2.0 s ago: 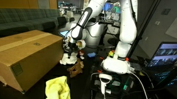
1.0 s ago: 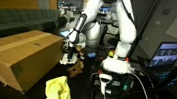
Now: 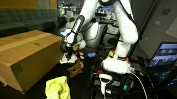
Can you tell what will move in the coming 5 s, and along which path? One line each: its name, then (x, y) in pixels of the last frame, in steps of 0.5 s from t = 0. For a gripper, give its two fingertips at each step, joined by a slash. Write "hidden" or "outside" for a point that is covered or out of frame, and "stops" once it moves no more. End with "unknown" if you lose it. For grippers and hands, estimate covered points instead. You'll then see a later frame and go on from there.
white cloth: (69, 58) (69, 56) (69, 50) (69, 39) (69, 25) (61, 20) (50, 18) (39, 16) (36, 21) (35, 27) (33, 33)
gripper: (69, 59)/(69, 61) (69, 58)/(68, 58) (70, 47)/(70, 47) (72, 32)/(72, 32) (71, 15)/(71, 15) (62, 2)/(61, 2) (48, 0)/(47, 0) (36, 0)/(36, 0) (30, 3)/(29, 4) (33, 4)/(29, 5) (44, 6)/(41, 9)

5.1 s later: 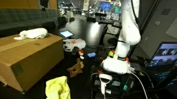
gripper: (46, 7)/(44, 11) (59, 21)/(58, 24) (69, 32)/(67, 35) (76, 39)/(74, 42) (77, 44)/(76, 46) (80, 50)/(79, 54) (80, 57)/(79, 62) (81, 63)/(77, 67) (82, 66)/(76, 70) (83, 68)/(76, 72) (83, 69)/(76, 73)

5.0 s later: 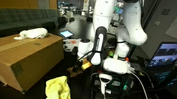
brown teddy bear: (76, 69) (76, 69) (76, 69) (74, 64) (72, 56) (68, 47) (62, 34) (55, 18) (45, 13) (34, 19) (22, 29)
gripper: (83, 69)/(76, 73) (81, 71)/(77, 73) (80, 71)/(79, 71) (79, 65)/(79, 65) (76, 56)/(76, 56) (73, 47)/(73, 47) (68, 34)/(67, 34) (62, 15)/(62, 15) (52, 10)/(52, 10) (41, 16)/(41, 16) (30, 28)/(30, 28)

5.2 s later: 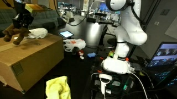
brown teddy bear: (17, 33) (15, 42) stops
gripper: (26, 30)/(26, 30) (28, 26)/(22, 28) (41, 25)/(37, 29) (57, 33)/(56, 37) (68, 43)/(68, 47) (73, 51)/(73, 56) (73, 57)/(73, 63) (73, 65)/(70, 72) (68, 71)/(63, 80) (61, 82)/(55, 94) (61, 94)/outside

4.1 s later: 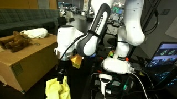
yellow cloth: (58, 89) (58, 89) (58, 89) (58, 89) (59, 87) (59, 84) (63, 67) (67, 47) (62, 31) (52, 26) (42, 25)
gripper: (66, 74)/(61, 83) (60, 86)/(54, 98) (61, 95)/outside (61, 88)/(53, 98) (59, 89)/(55, 93) (58, 82)/(57, 83) (62, 66)/(61, 66) (68, 45)/(68, 45) (63, 26)/(63, 26) (51, 22)/(51, 23) (42, 21)/(41, 22)

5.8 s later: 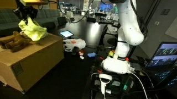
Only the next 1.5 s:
yellow cloth: (33, 29) (37, 37) stops
gripper: (32, 23)/(28, 24) (35, 21)/(25, 25) (49, 21)/(41, 26) (62, 30)/(57, 34)

